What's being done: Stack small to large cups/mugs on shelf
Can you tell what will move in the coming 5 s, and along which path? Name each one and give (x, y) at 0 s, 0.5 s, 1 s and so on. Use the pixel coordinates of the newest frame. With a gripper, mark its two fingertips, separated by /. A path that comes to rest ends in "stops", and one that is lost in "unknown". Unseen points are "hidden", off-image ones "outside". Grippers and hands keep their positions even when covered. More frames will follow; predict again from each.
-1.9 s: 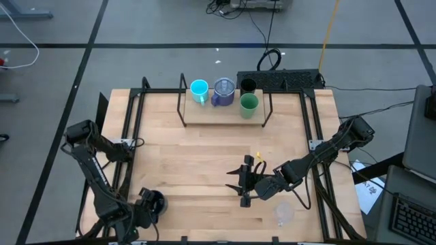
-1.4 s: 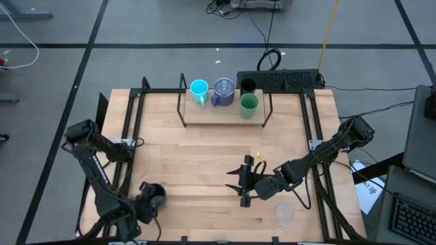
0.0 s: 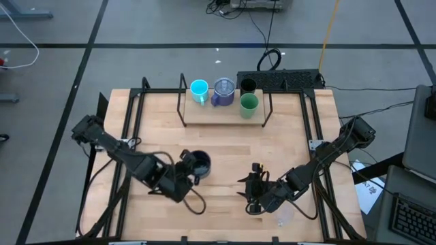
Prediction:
dark navy mug: (198, 165) (210, 153) (222, 141) (228, 128) (230, 120) (228, 114) (227, 113) stops
robot's left gripper: (190, 172)/(190, 172) (201, 159)/(201, 159) (211, 147)/(211, 147) (218, 131)/(217, 132) (222, 123)/(221, 123) (221, 117)/(221, 118) (219, 113)/(219, 114) stops
robot's right gripper: (237, 192)/(238, 182) (237, 190)/(238, 180) (236, 190)/(238, 181) (236, 187)/(238, 177) (236, 181)/(239, 171) stops

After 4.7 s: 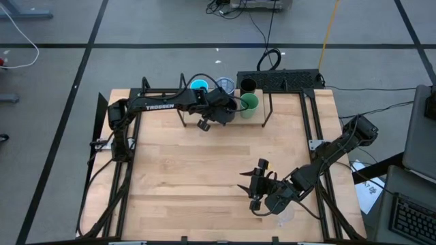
robot's left gripper: (219, 112)/(218, 114) (220, 112)/(219, 114) (217, 113)/(215, 115) (205, 117)/(204, 119) (192, 129)/(191, 132) (181, 145)/(180, 148) (183, 158)/(182, 161) stops
robot's right gripper: (238, 184)/(240, 174) (238, 184)/(240, 174) (237, 185)/(239, 175) (237, 185)/(239, 175) (237, 185)/(239, 175) (236, 187)/(239, 177) (240, 187)/(242, 177) (251, 190)/(253, 180) (267, 209)/(270, 202) (283, 226)/(284, 219) (285, 229)/(285, 221)

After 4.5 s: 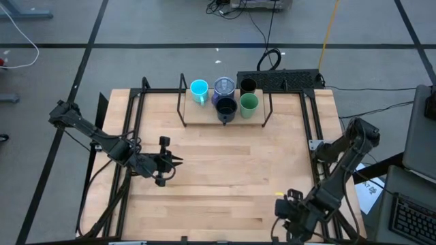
clear plastic cup: hidden hidden hidden (283, 214) (281, 210) (272, 199) (257, 181) (243, 162) (240, 159) (239, 155) (238, 154)
robot's right gripper: (284, 227)/(284, 219) (285, 228)/(285, 221) (287, 223)/(286, 216) (287, 222)/(287, 222) (282, 220)/(282, 220) (273, 209)/(273, 209) (260, 186)/(260, 186) (248, 171)/(248, 171) (247, 167)/(247, 167) (247, 163)/(247, 163) (245, 164)/(245, 164)

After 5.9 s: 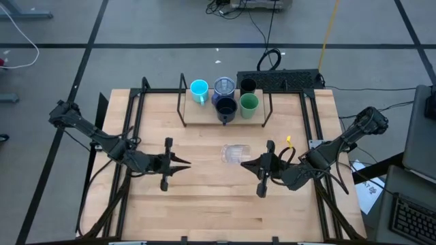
clear plastic cup: (236, 154) (236, 150) (237, 146) (237, 142) (237, 143) (237, 143) (232, 142) (227, 140) (221, 138) (213, 133) (205, 128)
robot's left gripper: (191, 164)/(191, 167) (199, 155)/(199, 163) (223, 149)/(224, 159) (232, 141)/(234, 149) (235, 142)/(235, 147) (235, 145)/(235, 145) (235, 146)/(235, 147) (234, 148)/(234, 149) (226, 141)/(226, 142) (210, 128)/(210, 128) (200, 125)/(200, 125)
robot's right gripper: (241, 164)/(241, 164) (241, 159)/(241, 159) (240, 149)/(240, 149) (241, 148)/(241, 148) (240, 149)/(240, 149) (240, 149)/(240, 149) (239, 150)/(239, 149) (238, 152)/(241, 147) (248, 160)/(251, 151) (252, 164)/(256, 155) (250, 166)/(252, 156)

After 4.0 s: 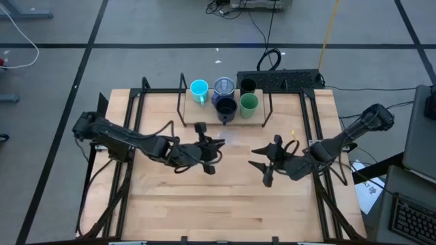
clear plastic cup: (221, 138) (213, 133) (205, 128) (200, 124) (199, 120) (202, 115) (203, 112) stops
robot's left gripper: (226, 141)/(226, 142) (210, 128)/(210, 128) (200, 125)/(200, 125) (197, 122)/(198, 123) (196, 119)/(197, 120) (200, 116)/(200, 116) (202, 114)/(202, 114) (199, 114)/(201, 115) (198, 115)/(200, 117) (195, 115)/(199, 117) (193, 116)/(200, 121)

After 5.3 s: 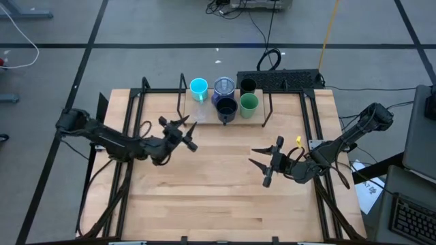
robot's left gripper: (191, 116)/(198, 122) (186, 121)/(190, 127) (183, 128)/(183, 129) (185, 133)/(185, 134) (182, 141)/(182, 141) (180, 146)/(180, 147) stops
robot's right gripper: (249, 158)/(252, 150) (247, 151)/(247, 151) (246, 150)/(246, 150) (247, 154)/(247, 154) (255, 154)/(255, 154) (260, 156)/(260, 156) (263, 156)/(263, 156) (267, 158)/(267, 158) (272, 156)/(272, 156) (278, 155)/(278, 155) (275, 147)/(275, 147)

